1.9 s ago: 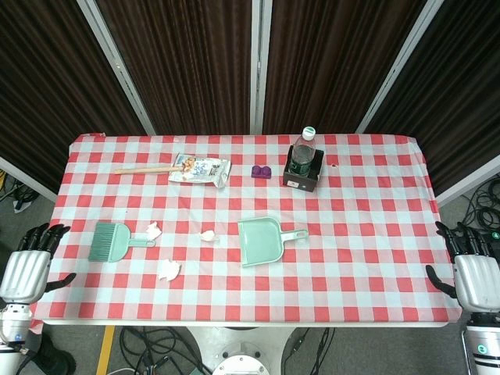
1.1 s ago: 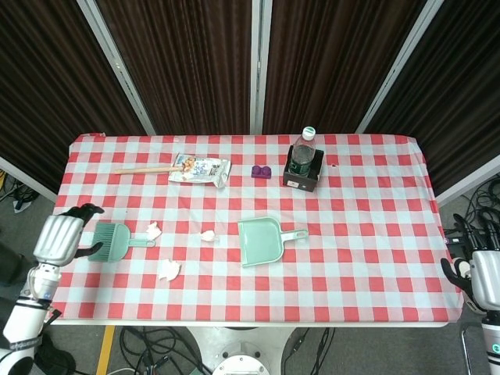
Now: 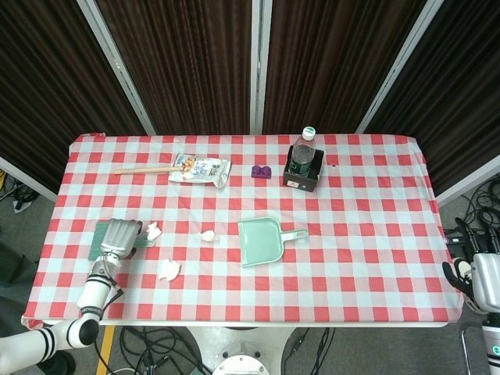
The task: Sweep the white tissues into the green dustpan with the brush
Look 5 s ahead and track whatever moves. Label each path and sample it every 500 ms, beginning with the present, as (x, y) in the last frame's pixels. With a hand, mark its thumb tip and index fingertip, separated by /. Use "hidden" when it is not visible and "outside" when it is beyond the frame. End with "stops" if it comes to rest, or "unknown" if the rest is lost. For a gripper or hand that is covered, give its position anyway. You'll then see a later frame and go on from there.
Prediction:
green hand brush: (118, 242) (117, 242) (118, 241) (120, 237) (122, 240) (123, 242) (123, 243) (124, 244) (126, 241) (144, 235) (172, 233)
green dustpan: (267, 241) (267, 241) (267, 241) (267, 241) (267, 241) (267, 241) (267, 241) (267, 241) (262, 236) (260, 236) (254, 239)
left robot hand: (134, 249)/(141, 231) (134, 248)/(141, 234) (135, 246)/(141, 233) (136, 241)/(140, 228) (136, 244)/(139, 231) (137, 246)/(139, 234) (138, 246)/(139, 235) (139, 246)/(140, 235) (142, 242)/(143, 231) (158, 234)/(159, 221) (185, 231)/(185, 219)
right robot hand: (445, 262)/(456, 218) (447, 264)/(459, 220) (443, 264)/(453, 222) (412, 257)/(410, 225) (347, 247)/(339, 222) (305, 242)/(293, 223) (297, 241)/(286, 226) (295, 241)/(284, 227) (288, 237)/(279, 222) (285, 236)/(276, 222) (279, 238)/(269, 224)

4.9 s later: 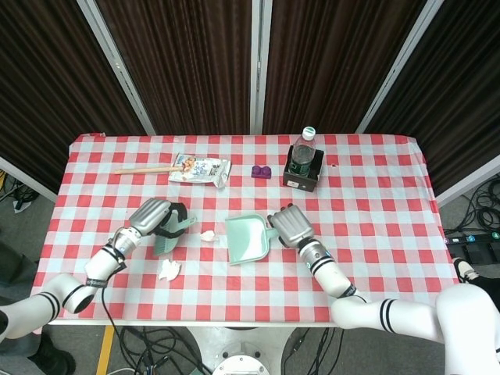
green hand brush: (170, 233) (178, 234) (174, 245) (180, 252) (198, 243) (204, 235) (211, 233) (230, 228) (235, 227) (214, 225) (184, 225)
green dustpan: (255, 238) (249, 241) (248, 241) (249, 242) (248, 242) (245, 238) (240, 235) (237, 234) (238, 234) (239, 237) (240, 239)
crumpled white tissue: hidden (189, 235) (189, 234) hidden hidden (212, 237) (219, 236) (235, 234) (241, 233) (239, 231) (236, 230)
crumpled white tissue: (169, 270) (174, 268) (177, 268) hidden (207, 252) (207, 251) (213, 249) (232, 247) (239, 245) stops
crumpled white tissue: (208, 236) (208, 236) (208, 236) (208, 236) hidden (216, 234) (221, 233) (238, 232) stops
left robot hand: (184, 231)/(184, 219) (189, 230)/(188, 218) (184, 241)/(183, 229) (192, 249)/(190, 237) (211, 239)/(207, 227) (215, 230)/(211, 219) (221, 227)/(218, 216) (238, 223)/(234, 212) (243, 221)/(239, 210) (223, 221)/(220, 210) (196, 222)/(195, 211)
right robot hand: (280, 238)/(270, 223) (275, 238)/(265, 225) (274, 238)/(264, 225) (275, 238)/(264, 225) (274, 238)/(264, 224) (271, 235)/(261, 222) (265, 232)/(256, 219) (262, 233)/(253, 219) (264, 234)/(255, 220) (268, 234)/(257, 213) (279, 230)/(263, 203)

